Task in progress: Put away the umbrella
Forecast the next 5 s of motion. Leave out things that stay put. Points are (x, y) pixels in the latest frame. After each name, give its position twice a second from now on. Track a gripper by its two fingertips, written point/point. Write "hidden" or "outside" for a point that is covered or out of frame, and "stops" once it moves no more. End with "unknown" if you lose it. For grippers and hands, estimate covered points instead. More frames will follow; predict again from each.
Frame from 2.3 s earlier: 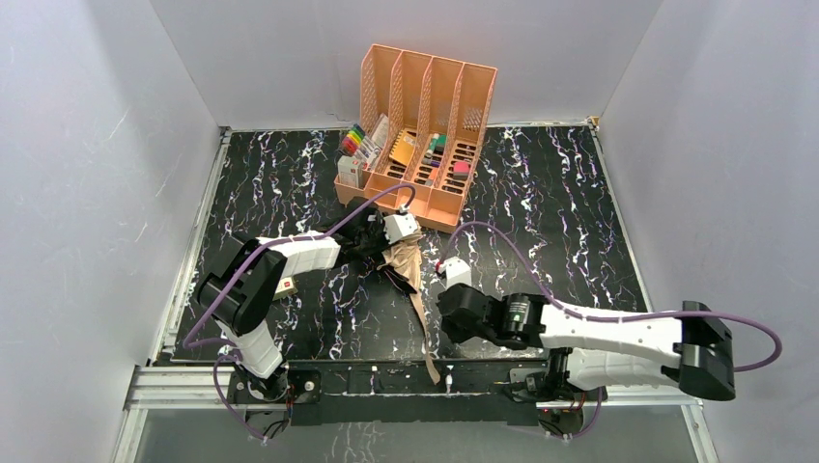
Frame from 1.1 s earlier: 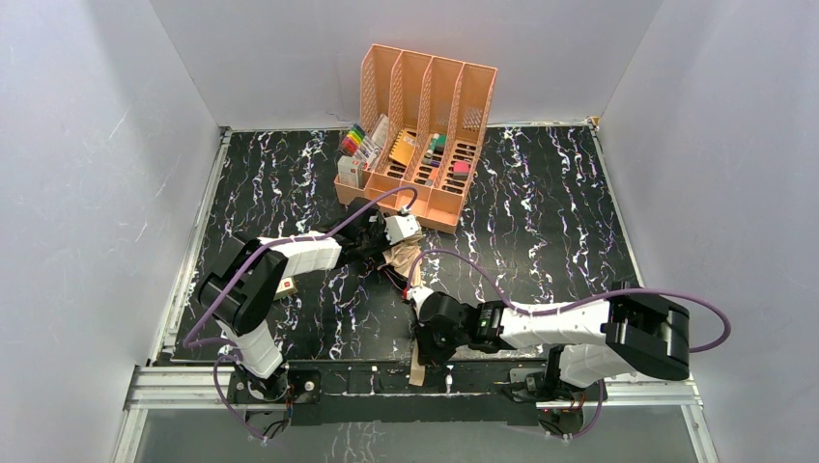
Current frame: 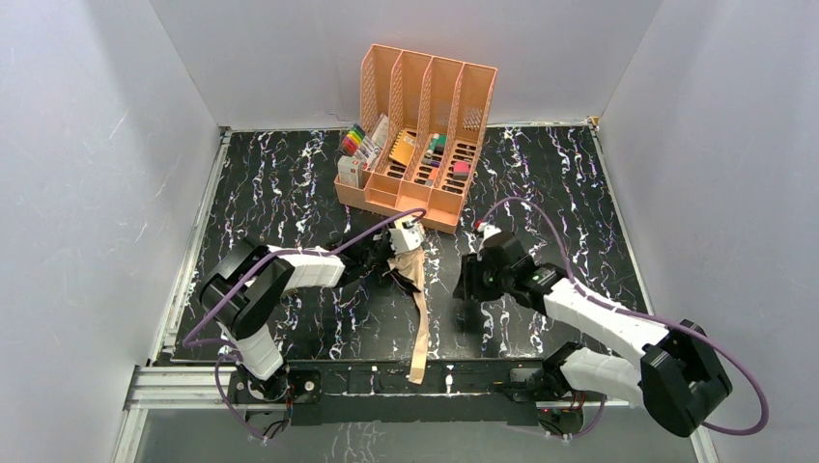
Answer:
beige and black folding umbrella: (403, 262) (412, 275) (421, 287) (421, 287) (421, 286) (421, 286) (416, 285) (412, 288) (412, 295) stops
robot's left gripper: (381, 235)/(385, 244) (399, 254)/(401, 263) (412, 270)/(413, 278) (414, 273)/(414, 281) (414, 273)/(414, 281) (409, 269)/(410, 283) (383, 252)/(403, 284) (318, 239)/(356, 254) (338, 232)/(371, 247) (383, 250)/(401, 273) (397, 271)/(409, 293)
robot's right gripper: (453, 294)/(467, 292) (445, 249)/(464, 243) (433, 239)/(447, 222) (434, 273)/(441, 255) (429, 293)/(437, 276) (430, 293)/(434, 285) (432, 291)/(438, 280) (422, 281)/(427, 267) (420, 287)/(422, 272) (421, 294)/(421, 279) (422, 294)/(421, 280)

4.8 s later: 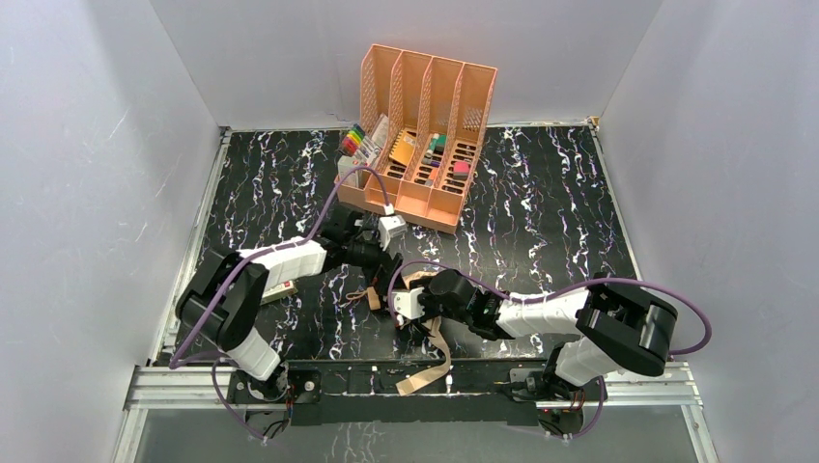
beige and black folding umbrella: (412, 297) (412, 297) (412, 297) (407, 282) (403, 265) (402, 258) (393, 258) (395, 264) (393, 257) (391, 250) (395, 250)
robot's left gripper: (397, 271)/(409, 293) (399, 286)/(405, 300) (400, 288)/(405, 299) (394, 269)/(400, 279) (387, 255)/(394, 265) (385, 252)/(393, 262) (376, 256)/(385, 264) (377, 262)/(386, 269) (372, 245)/(382, 253) (369, 237)/(379, 247) (382, 238)/(389, 249)
robot's right gripper: (422, 294)/(421, 280) (421, 294)/(421, 280) (425, 300)/(427, 278) (433, 303)/(451, 284) (437, 316)/(461, 310) (455, 314)/(455, 314) (431, 334)/(431, 334) (431, 345)/(431, 345) (453, 364)/(453, 363) (448, 373)/(450, 371) (455, 269)/(473, 266)

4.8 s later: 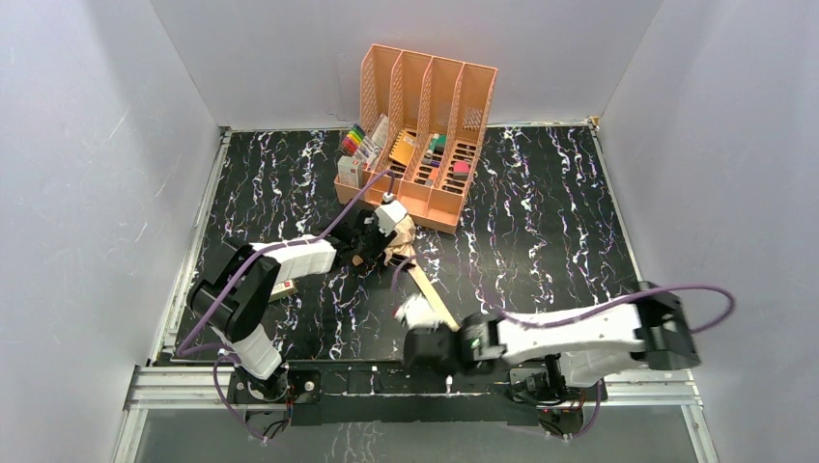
beige and black folding umbrella: (390, 246) (401, 256) (413, 267) (417, 274) (417, 275) (416, 276) (415, 277) (414, 279) stops
robot's left gripper: (371, 237)/(380, 247) (388, 240)/(395, 253) (403, 257)/(405, 269) (406, 266)/(407, 277) (407, 267)/(407, 278) (404, 267)/(405, 278) (389, 251)/(403, 270) (351, 231)/(379, 246) (383, 253)/(405, 274) (395, 261)/(410, 282) (395, 278)/(405, 294)
robot's right gripper: (436, 363)/(445, 354) (455, 261)/(474, 257) (438, 248)/(455, 229) (431, 261)/(437, 234) (431, 272)/(436, 248) (432, 277)/(434, 269) (435, 272)/(438, 263) (435, 275)/(438, 265) (435, 283)/(437, 273) stops

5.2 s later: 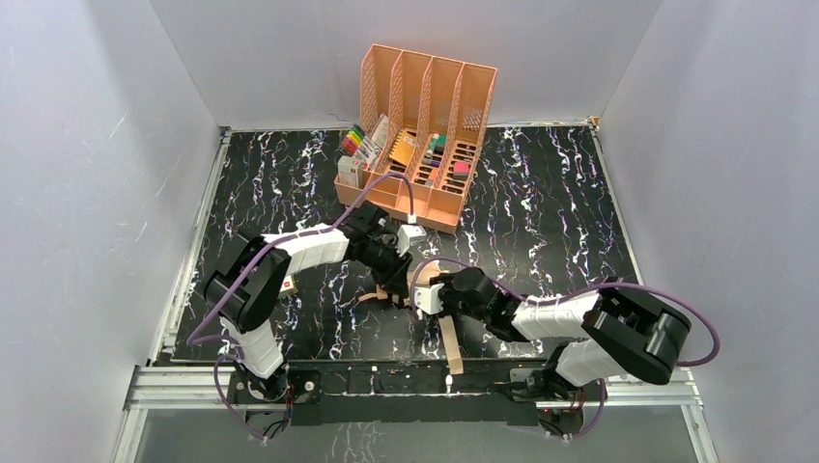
beige and black folding umbrella: (413, 285) (417, 275) (420, 265) (420, 264) (419, 265) (419, 266) (416, 266) (417, 269) (415, 275) (414, 282) (413, 285)
robot's left gripper: (404, 288)/(407, 293) (403, 269)/(408, 278) (403, 262)/(407, 271) (402, 259)/(406, 269) (401, 258)/(403, 268) (400, 259)/(403, 269) (389, 251)/(399, 271) (350, 233)/(377, 252) (363, 226)/(393, 249) (382, 258)/(403, 281) (399, 266)/(415, 286)
robot's right gripper: (438, 288)/(439, 276) (433, 294)/(439, 267) (468, 244)/(488, 229) (440, 239)/(454, 220) (431, 254)/(438, 232) (428, 269)/(433, 251) (430, 268)/(434, 259) (431, 272)/(434, 260) (427, 275)/(430, 262) (430, 284)/(431, 271) (429, 284)/(430, 272)

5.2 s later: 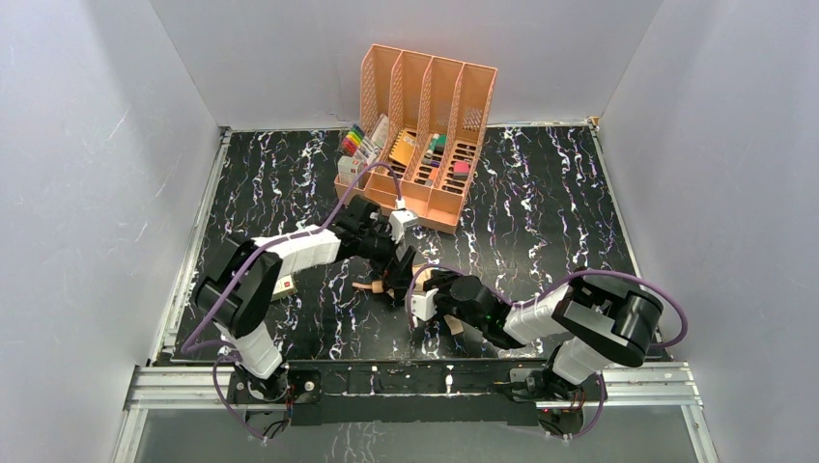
robot's left gripper: (399, 265)/(415, 286) (406, 279)/(415, 291) (408, 281)/(413, 288) (408, 279)/(413, 287) (407, 277)/(413, 284) (407, 277)/(413, 285) (407, 277)/(413, 285) (407, 277)/(413, 285) (403, 273)/(409, 280) (397, 281)/(403, 286) (401, 286)/(408, 294)
robot's right gripper: (429, 284)/(430, 272) (430, 284)/(431, 272) (432, 290)/(437, 268) (448, 288)/(468, 276) (458, 319)/(481, 310) (450, 309)/(470, 301) (456, 310)/(472, 303) (460, 309)/(465, 307) (446, 319)/(446, 319) (423, 341)/(423, 341) (425, 349)/(425, 349)

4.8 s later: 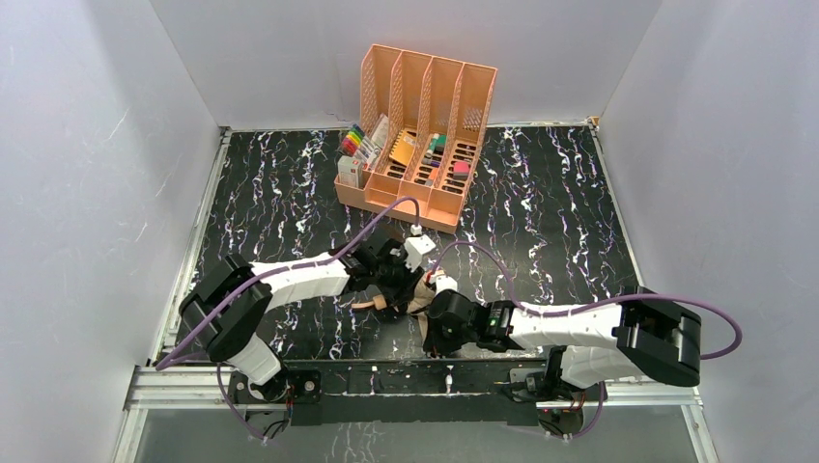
beige and black folding umbrella: (409, 295) (409, 284) (409, 272) (410, 267) (411, 269) (411, 270) (409, 271) (406, 270) (406, 273) (404, 280) (403, 283)
robot's left gripper: (403, 285)/(410, 293) (394, 259)/(402, 268) (399, 256)/(405, 266) (404, 258)/(408, 269) (406, 264)/(408, 273) (406, 265)/(408, 275) (402, 265)/(405, 276) (384, 252)/(402, 276) (338, 226)/(370, 241) (383, 229)/(403, 250) (395, 259)/(407, 280)
robot's right gripper: (425, 349)/(425, 349) (439, 331)/(458, 328) (464, 254)/(485, 252) (446, 234)/(463, 216) (431, 255)/(436, 230) (421, 268)/(423, 244) (419, 266)/(421, 257) (419, 266)/(421, 256) (418, 274)/(420, 263) (419, 287)/(421, 275) (418, 288)/(421, 276)

